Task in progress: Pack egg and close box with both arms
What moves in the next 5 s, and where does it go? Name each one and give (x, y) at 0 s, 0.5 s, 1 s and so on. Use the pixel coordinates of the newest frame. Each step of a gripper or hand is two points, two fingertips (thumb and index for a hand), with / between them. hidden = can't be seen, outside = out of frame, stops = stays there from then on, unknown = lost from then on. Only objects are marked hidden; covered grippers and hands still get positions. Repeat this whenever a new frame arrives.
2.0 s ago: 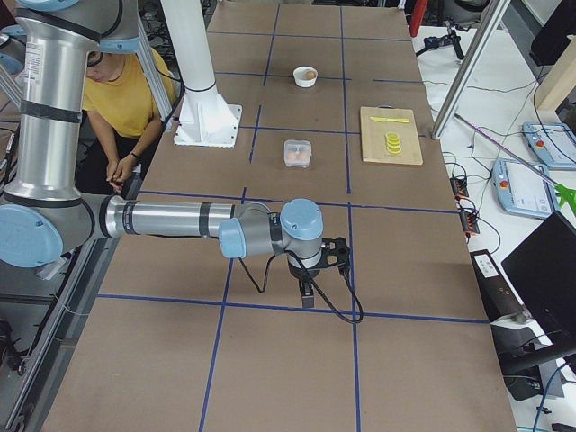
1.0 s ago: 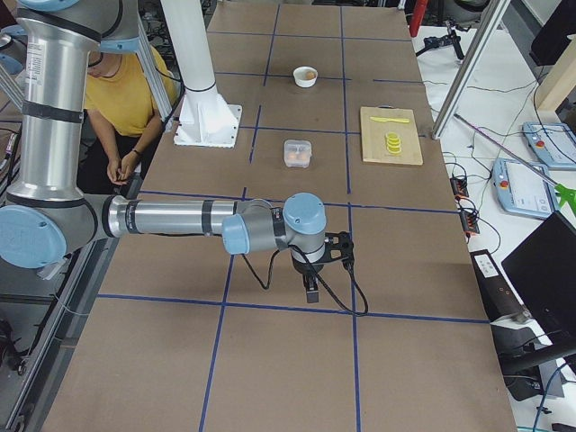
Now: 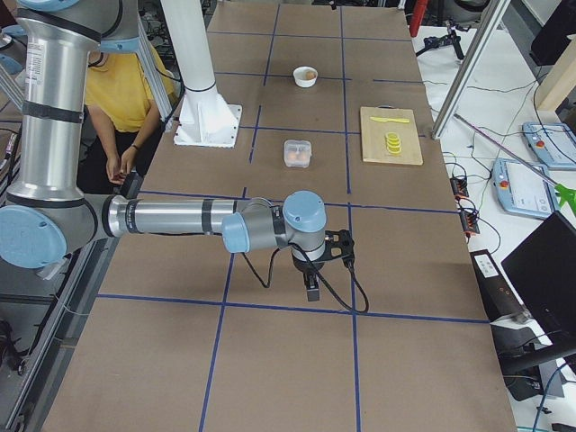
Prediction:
human hand on the left: (118, 171)/(118, 183) (119, 174)/(118, 185) (119, 177)/(119, 188) (121, 177)/(120, 188) (122, 176)/(121, 186) (122, 177)/(120, 188) (121, 177)/(120, 188) (121, 177)/(120, 188) (121, 177)/(120, 188) (114, 172)/(110, 181) (106, 166)/(99, 173)
robot's left gripper: (341, 9)/(333, 14) (332, 34)/(326, 40) (316, 58)/(312, 63) (312, 66)/(306, 72) (313, 70)/(307, 76) (313, 72)/(306, 78) (312, 73)/(305, 80) (310, 75)/(303, 81) (309, 77)/(302, 83) stops

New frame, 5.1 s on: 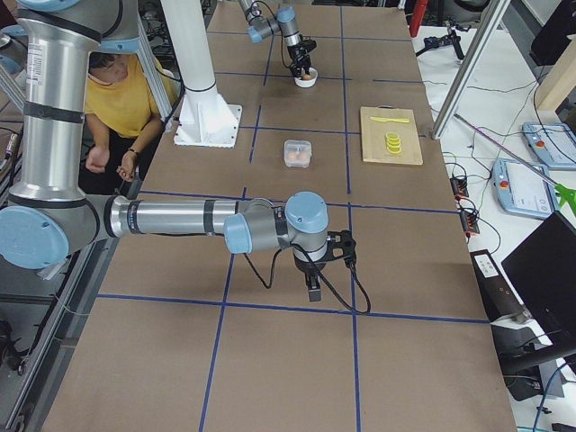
brown egg: (306, 77) (305, 77) (305, 77) (304, 77) (306, 76) (311, 72) (317, 69) (322, 71) (322, 82) (312, 106) (300, 130)
human hand on the left: (104, 166)/(97, 172) outside outside outside outside outside outside outside (94, 158)/(87, 164) (99, 161)/(92, 168) (104, 166)/(98, 172)
robot's left gripper: (307, 80)/(300, 85) (307, 80)/(300, 86) (305, 82)/(299, 86) (305, 81)/(298, 86) (305, 82)/(300, 86) (306, 81)/(301, 85) (316, 69)/(310, 73) (328, 70)/(321, 73) (326, 84)/(317, 85) (311, 113)/(301, 115) (303, 133)/(293, 135)

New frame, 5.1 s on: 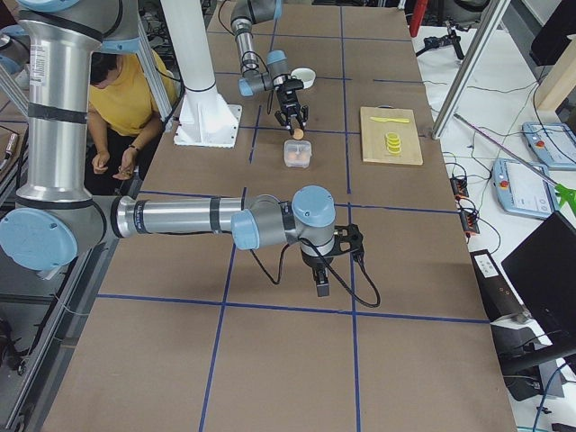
brown egg: (298, 134) (295, 139) (294, 141) (294, 144) stops
robot's left gripper: (302, 134)/(292, 136) (299, 140)/(289, 143) (298, 141)/(288, 143) (300, 140)/(285, 143) (304, 137)/(287, 140) (313, 124)/(295, 127) (328, 93)/(314, 100) (352, 44)/(344, 55) (356, 0)/(355, 13) outside outside
robot's right gripper: (317, 261)/(322, 291) (317, 261)/(322, 291) (317, 261)/(322, 291) (317, 261)/(322, 291) (317, 261)/(322, 291) (317, 259)/(323, 289) (317, 249)/(324, 279) (317, 252)/(318, 266) (310, 232)/(310, 232) (302, 193)/(302, 193) (299, 148)/(299, 148)

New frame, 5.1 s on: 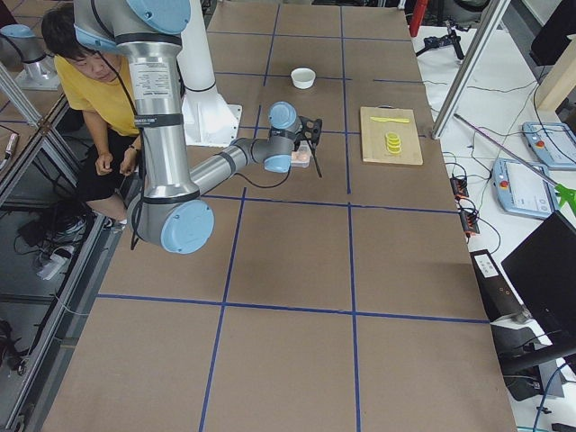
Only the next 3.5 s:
human hand on the left: (110, 167)/(104, 174) outside outside outside outside outside outside (79, 180)/(83, 190)
robot's left gripper: outside outside outside/(337, 2) outside stops
robot's right gripper: (300, 141)/(300, 141) (310, 134)/(310, 134) (326, 169)/(326, 169) (341, 207)/(341, 208) (337, 236)/(338, 239) (317, 254)/(318, 268) (298, 263)/(299, 293) (296, 264)/(297, 294)

